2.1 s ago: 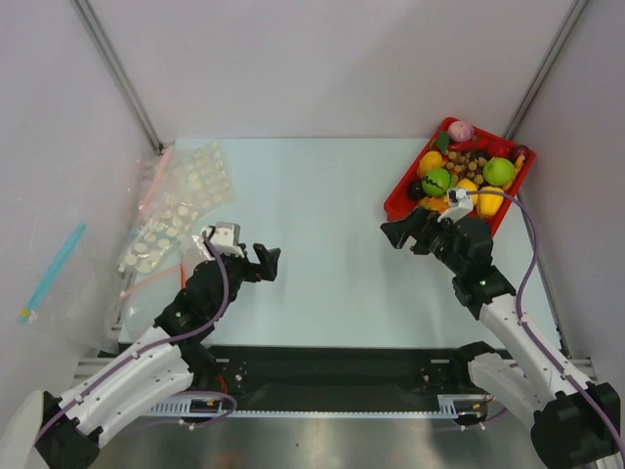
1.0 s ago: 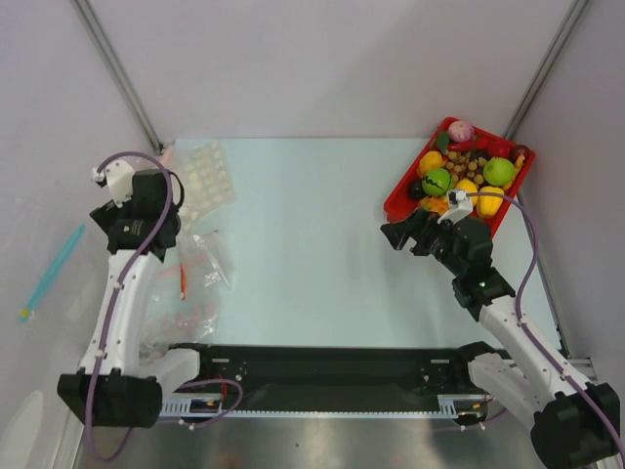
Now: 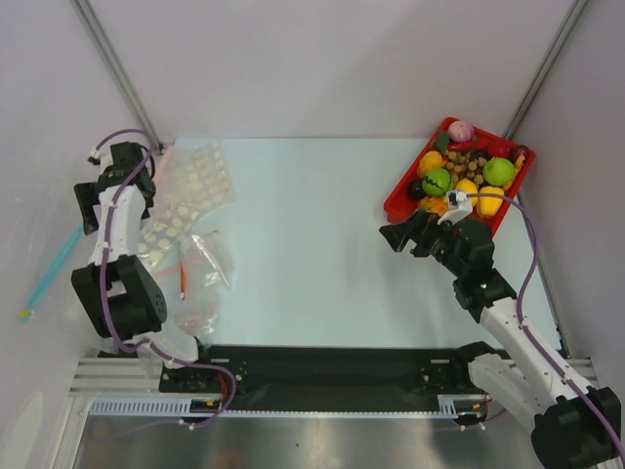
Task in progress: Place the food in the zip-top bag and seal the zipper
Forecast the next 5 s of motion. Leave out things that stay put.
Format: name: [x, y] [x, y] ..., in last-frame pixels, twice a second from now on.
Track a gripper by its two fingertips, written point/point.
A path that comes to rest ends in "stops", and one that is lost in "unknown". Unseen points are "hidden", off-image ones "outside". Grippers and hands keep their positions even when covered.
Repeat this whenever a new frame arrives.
clear zip-top bag with blue zipper: [80, 291] [84, 290] [99, 283] [150, 225] [224, 235] [280, 238] [303, 256] [308, 252] [312, 253] [323, 255] [332, 255]
robot's left gripper: [89, 232]/[125, 224] [61, 248]/[94, 239] [104, 249]/[104, 249] [140, 162]/[140, 162] [232, 153]/[232, 153] [291, 221]/[291, 221] [311, 239]/[311, 239] [315, 236]/[315, 236] [316, 233]/[316, 233] [327, 240]/[327, 240] [336, 244]/[336, 244]
robot's right gripper: [382, 227]/[405, 230] [382, 227]/[404, 228] [382, 227]/[404, 228] [383, 226]/[405, 228] [384, 230]/[406, 231] [370, 244]/[384, 238] [334, 271]/[349, 257] [336, 265]/[359, 246] [317, 276]/[339, 259] [307, 282]/[331, 263] [321, 268]/[322, 267]

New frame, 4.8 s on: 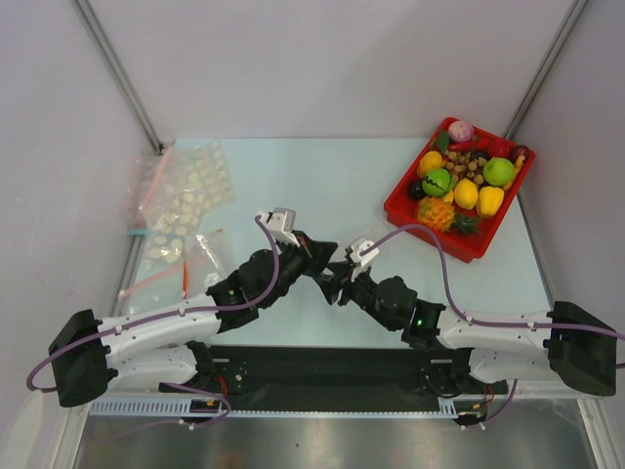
clear zip-top bag with blue zipper: [332, 256] [331, 254] [324, 252] [314, 250] [310, 252] [312, 256] [329, 266] [330, 268] [346, 254] stops
robot's left gripper: [336, 244]/[336, 244] [333, 240]/[333, 240] [321, 237]/[321, 237] [299, 228]/[299, 228] [298, 230]/[298, 230] [300, 235]/[300, 235] [311, 248]/[311, 248] [312, 248]/[313, 247] [287, 232]/[322, 235] [322, 243]/[352, 261] [335, 249]/[351, 259]
robot's right gripper: [314, 274]/[327, 264] [326, 263]/[326, 263] [320, 268]/[338, 255] [338, 247]/[359, 239] [324, 263]/[346, 251] [297, 297]/[321, 273] [297, 290]/[323, 269] [313, 275]/[316, 273] [341, 247]/[341, 247] [356, 241]/[356, 241] [355, 244]/[355, 244]

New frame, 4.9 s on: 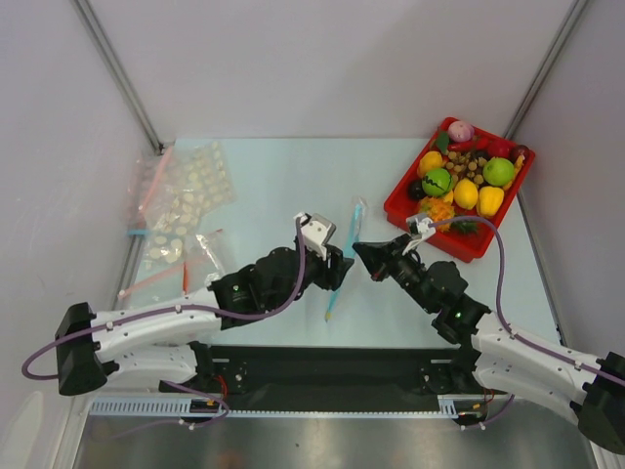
clear zip-top bag with blue zipper: [347, 254] [340, 250] [334, 246] [331, 244] [333, 245] [325, 243] [320, 242] [319, 243] [307, 241] [301, 241] [309, 243]
robot's left gripper: [334, 248]/[353, 260] [344, 255]/[344, 255] [338, 248]/[338, 248] [316, 235]/[316, 235] [340, 248]/[340, 248] [331, 239]/[331, 239] [331, 242]/[331, 242] [334, 244]/[334, 244] [328, 242]/[328, 242] [326, 239]/[326, 239] [321, 238]/[321, 238]
robot's right gripper: [355, 244]/[355, 244] [354, 246]/[356, 245] [333, 256]/[352, 248] [339, 253]/[360, 247] [343, 250]/[367, 246] [366, 236]/[387, 239] [357, 243]/[375, 242] [342, 254]/[351, 251] [332, 253]/[332, 253] [346, 248]/[346, 248] [353, 252]/[358, 252]

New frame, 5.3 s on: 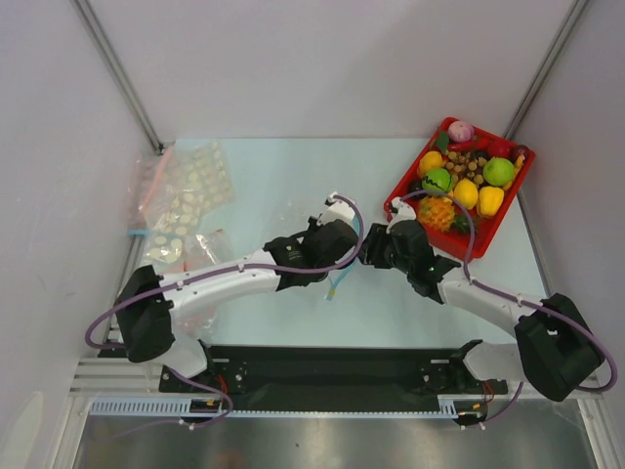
clear zip-top bag with blue zipper: [311, 243] [307, 242] [309, 242] [309, 242] [309, 242] [309, 242] [309, 242] [309, 242] [316, 252] [329, 251] [339, 248]
toy pineapple: [443, 216] [443, 216] [443, 216] [443, 216] [442, 215] [438, 213] [440, 212] [450, 211] [442, 211] [433, 212] [415, 210]
small toy watermelon: [436, 182] [436, 182] [436, 182] [436, 182] [436, 181] [436, 180] [435, 180] [435, 185] hidden hidden [428, 209]
robot's left gripper: [320, 239]/[320, 239] [320, 237]/[320, 237] [322, 239]/[322, 239] [323, 238]/[323, 238] [325, 239]/[325, 239] [325, 239]/[325, 239] [325, 239]/[325, 239] [325, 239]/[325, 239] [333, 246]/[333, 246] [348, 243]/[348, 243] [362, 233]/[362, 233]
robot's right gripper: [355, 250]/[368, 251] [355, 238]/[381, 239] [427, 211]/[449, 231] [454, 205]/[465, 235] [463, 200]/[471, 231] [465, 213]/[469, 230] [471, 209]/[471, 209] [475, 203]/[475, 203] [467, 197]/[467, 197] [453, 201]/[453, 201] [437, 202]/[437, 202]

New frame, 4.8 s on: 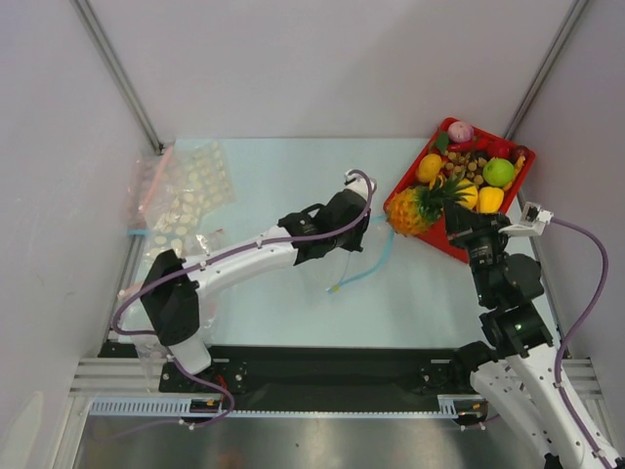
clear zip-top bag with blue zipper: [339, 249] [338, 247] [337, 244] [338, 241] [341, 241] [340, 247] [326, 257] stops
toy pineapple: [423, 207] [400, 217] [389, 221] [378, 226] [367, 236] [361, 247] [353, 253] [344, 256] stops
robot's left gripper: [360, 236]/[360, 236] [363, 231]/[363, 231] [361, 223]/[361, 223] [358, 218]/[358, 218] [356, 219]/[356, 219] [350, 230]/[350, 230] [350, 234]/[350, 234] [345, 233]/[345, 233] [348, 242]/[348, 242] [344, 235]/[344, 235] [343, 235]/[343, 235]
robot's right gripper: [445, 199]/[445, 199] [419, 207]/[419, 207] [404, 210]/[404, 210] [389, 215]/[389, 215] [364, 228]/[364, 228] [356, 236]/[356, 236] [374, 215]/[374, 215] [343, 239]/[343, 239] [341, 245]/[344, 244] [340, 241]/[360, 235] [370, 262]/[380, 263]

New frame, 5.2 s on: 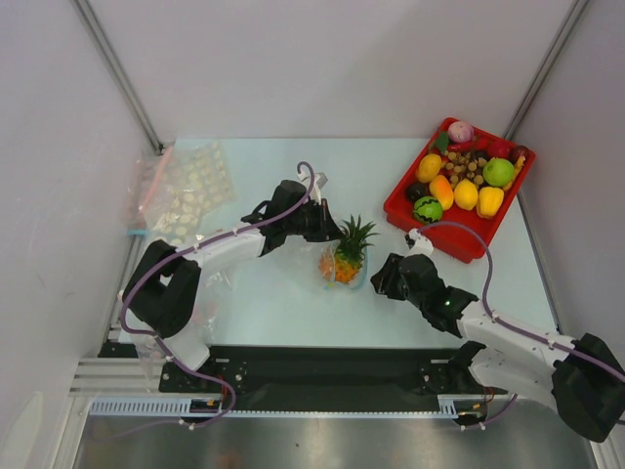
clear zip-top bag with blue zipper: [326, 260] [326, 260] [334, 254] [342, 235] [333, 230] [328, 239] [325, 250] [323, 254] stops
toy pineapple: [345, 257] [345, 258] [343, 255] [336, 243] [320, 243] [316, 251] [314, 254] stops
robot's left gripper: [343, 236]/[343, 236] [342, 236]/[342, 236] [340, 237]/[340, 237] [334, 219]/[334, 219] [325, 215]/[325, 215] [314, 228]/[314, 228] [315, 234]/[315, 234] [312, 238]/[312, 238] [314, 242]/[314, 242] [318, 245]/[318, 245] [321, 244]/[321, 244]
robot's right gripper: [372, 278]/[384, 280] [360, 281]/[370, 284] [362, 268]/[362, 268] [375, 224]/[375, 224] [356, 233]/[356, 233] [355, 245]/[377, 247] [383, 248]/[407, 254] [385, 266]/[407, 272] [401, 268]/[421, 266] [372, 268]/[398, 266] [402, 194]/[435, 204]

